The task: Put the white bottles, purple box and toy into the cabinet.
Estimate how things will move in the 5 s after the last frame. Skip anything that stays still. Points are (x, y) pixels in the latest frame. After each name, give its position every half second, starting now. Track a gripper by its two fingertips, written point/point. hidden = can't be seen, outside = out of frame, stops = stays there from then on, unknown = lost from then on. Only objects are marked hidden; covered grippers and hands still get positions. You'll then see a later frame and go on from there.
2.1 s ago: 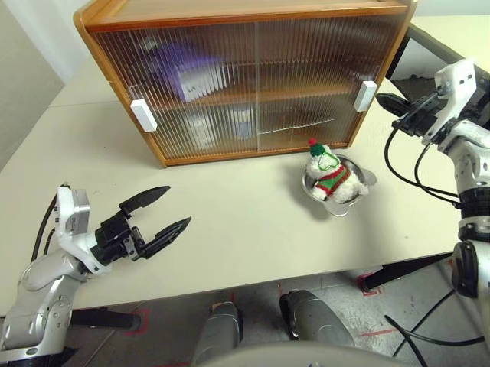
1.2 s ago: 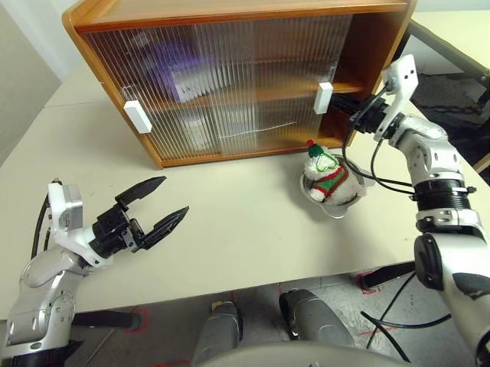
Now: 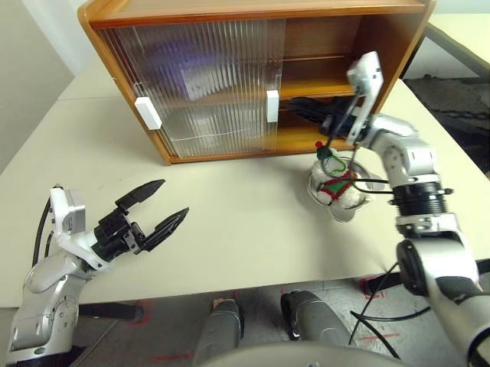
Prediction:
white plush toy with green hat: (338, 179) (338, 179) (338, 179) (338, 178) (337, 175) (335, 130) (332, 65) (332, 57) (328, 51) (317, 58) (315, 61)
left gripper: (165, 180)/(189, 207) (165, 178)/(188, 207) (164, 177)/(186, 207) (164, 175)/(186, 206) (163, 174)/(186, 204) (163, 171)/(186, 201) (162, 167)/(186, 198) (162, 167)/(186, 198) (162, 169)/(186, 199) (162, 171)/(185, 200) (162, 174)/(185, 203)
right gripper: (286, 102)/(284, 106) (315, 129)/(312, 141) (344, 157)/(339, 177) (346, 163)/(342, 182) (338, 165)/(334, 176) (333, 122)/(330, 128) (328, 58)/(326, 62) (329, 49)/(327, 54) (332, 40)/(323, 47) (344, 39)/(321, 51) (369, 99)/(356, 108)

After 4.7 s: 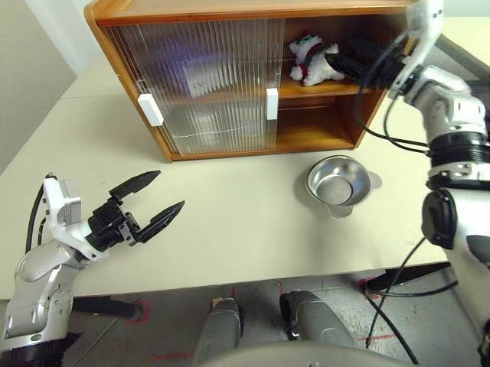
steel bowl with tab handles: (341, 187) (338, 184) (338, 184) (344, 187) (337, 185) (326, 164) (316, 143) (313, 125) (319, 115) (310, 114) (306, 115)
right gripper: (348, 42)/(325, 55) (382, 138)/(377, 144) (367, 171)/(366, 172) (364, 180)/(366, 182) (364, 172)/(366, 174) (354, 153)/(355, 156) (344, 133)/(344, 137) (341, 118)/(340, 122) (345, 112)/(344, 116) (329, 112)/(327, 121) (309, 124)/(309, 141)

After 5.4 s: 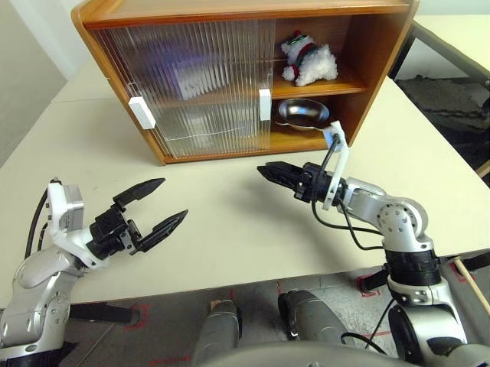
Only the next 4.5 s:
ribbed glass sliding door: (207, 84) (207, 84) (207, 84) (227, 81) (295, 79) (303, 79) (311, 79) (317, 78) (317, 76) (316, 74)
left gripper: (165, 179)/(188, 209) (165, 178)/(188, 208) (165, 177)/(189, 207) (166, 175)/(189, 206) (168, 172)/(190, 202) (161, 175)/(183, 205) (154, 178)/(176, 208) (89, 189)/(124, 203) (41, 183)/(87, 184) (40, 175)/(86, 175)
right gripper: (266, 164)/(256, 168) (232, 126)/(230, 129) (243, 108)/(242, 110) (265, 102)/(263, 104) (325, 94)/(324, 97) (328, 99)/(322, 106) (331, 104)/(319, 116) (368, 124)/(355, 138) (420, 128)/(400, 138) (440, 125)/(413, 131)

